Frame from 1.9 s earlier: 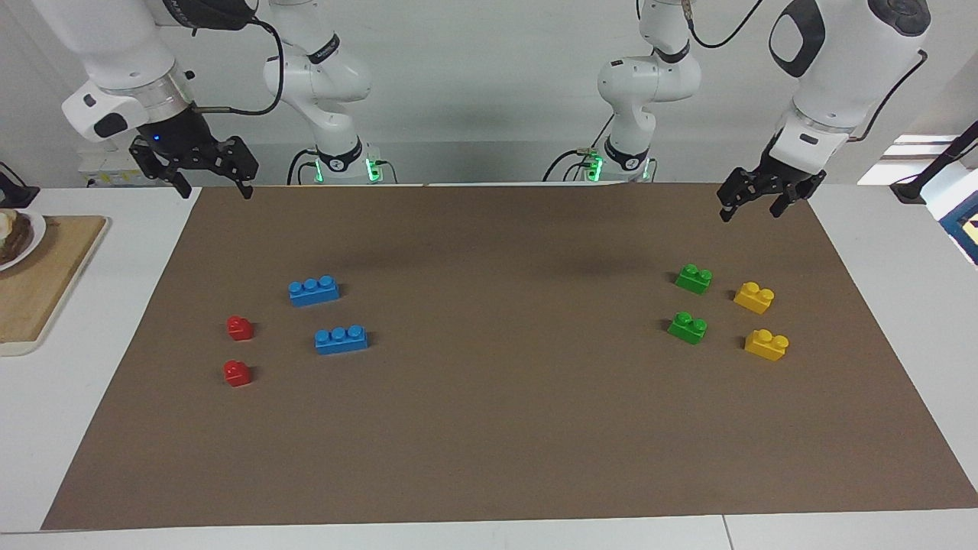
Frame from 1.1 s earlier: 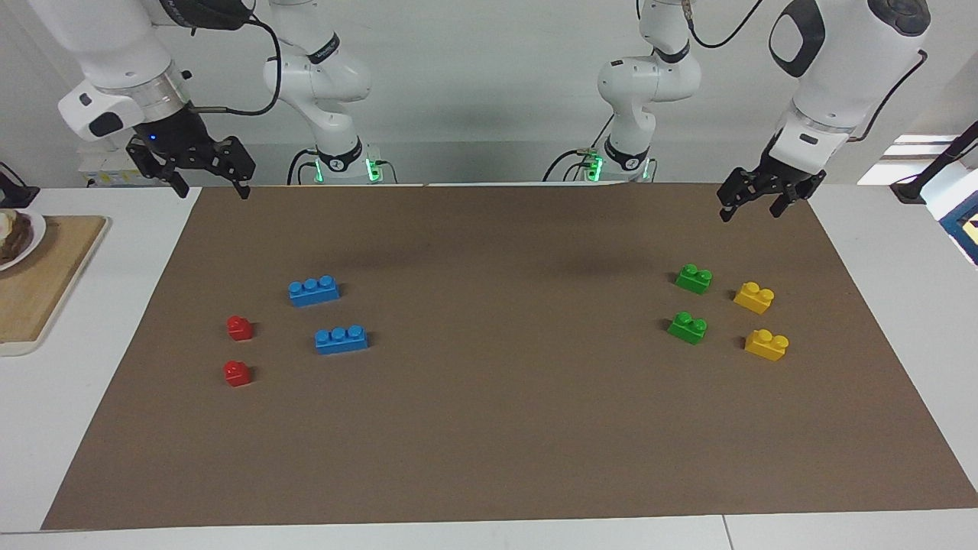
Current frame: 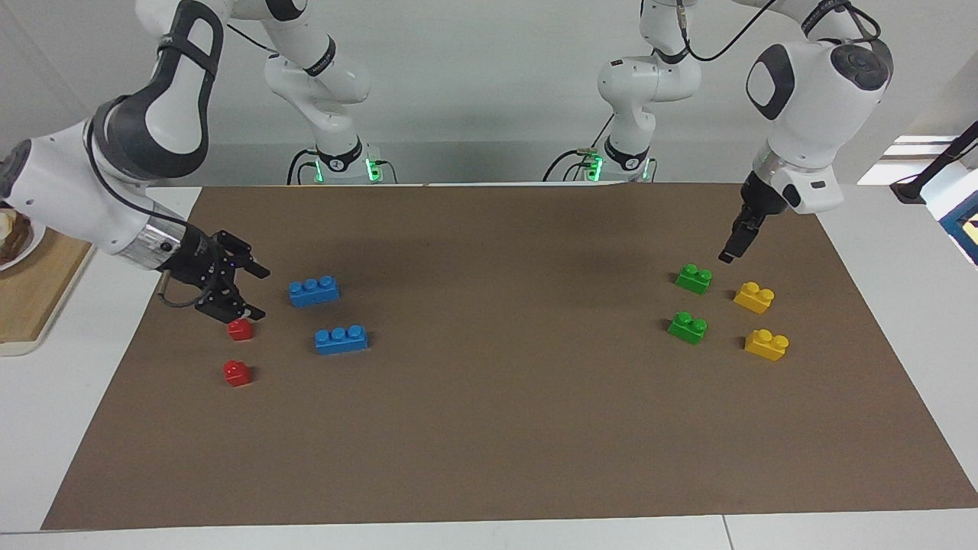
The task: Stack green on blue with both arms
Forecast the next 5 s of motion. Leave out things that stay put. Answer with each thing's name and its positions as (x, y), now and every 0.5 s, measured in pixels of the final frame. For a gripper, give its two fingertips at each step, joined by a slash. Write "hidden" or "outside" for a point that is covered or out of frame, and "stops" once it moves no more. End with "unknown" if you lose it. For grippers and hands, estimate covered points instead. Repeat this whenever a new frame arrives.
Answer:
blue three-stud brick: (341, 339) (341, 339) (341, 339) (341, 339) (341, 339) (341, 339) (341, 339) (341, 339) (341, 338) (354, 330) (426, 308)
green two-stud brick: (686, 327) (686, 327) (686, 327) (686, 327) (686, 327) (686, 327) (686, 327) (685, 327) (692, 319) (706, 294) (685, 282)
robot's left gripper: (728, 257)/(741, 226) (715, 306)/(724, 272) (711, 328)/(719, 294) (704, 343)/(711, 310) (699, 347)/(706, 314) (696, 350)/(702, 317) (693, 349)/(698, 319) (687, 342)/(690, 330) (698, 338)/(700, 326) (714, 308)/(712, 294) (691, 295)/(688, 281)
robot's right gripper: (267, 277)/(262, 315) (306, 298)/(305, 335) (314, 303)/(316, 338) (314, 315)/(315, 350) (325, 318)/(327, 353) (327, 321)/(328, 355) (328, 324)/(330, 355) (327, 325)/(328, 355) (327, 327)/(327, 353) (331, 334)/(331, 347) (404, 304)/(404, 320)

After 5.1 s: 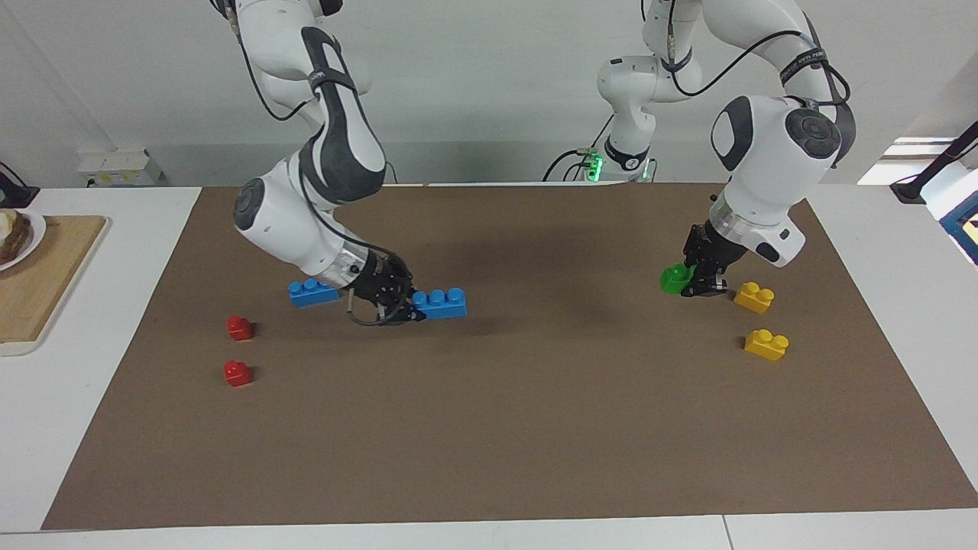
blue three-stud brick: (439, 304) (510, 300) (516, 309) (510, 313) stops
green two-stud brick: (682, 280) (672, 277) (625, 272) (582, 269) (547, 269) (532, 274) (525, 289) (520, 301) stops
robot's left gripper: (689, 295)/(686, 280) (682, 291)/(678, 277) (635, 287)/(632, 273) (586, 283)/(582, 270) (557, 283)/(554, 270) (537, 294)/(534, 281) (530, 309)/(527, 297) (529, 315)/(526, 303) (527, 316)/(525, 304) (526, 319)/(524, 307) (536, 326)/(530, 296)
robot's right gripper: (423, 303)/(423, 318) (495, 297)/(497, 310) (500, 306)/(501, 319) stops

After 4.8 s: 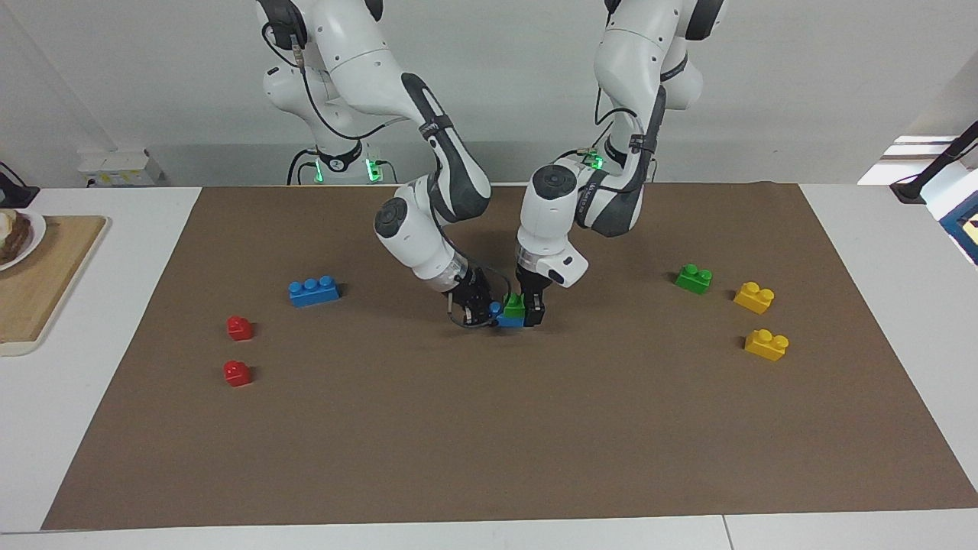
robot's left gripper: (529, 326)/(525, 305) (554, 305)/(549, 271) (605, 291)/(605, 256) (694, 282)/(707, 250) (733, 256)/(770, 239) (734, 243)/(777, 230) stops
robot's right gripper: (496, 311)/(495, 324) (495, 311)/(494, 326) (488, 302)/(485, 336) (453, 309)/(445, 346) (388, 290)/(386, 329) (325, 248)/(342, 277) (262, 221)/(304, 230) (237, 221)/(287, 223) stops

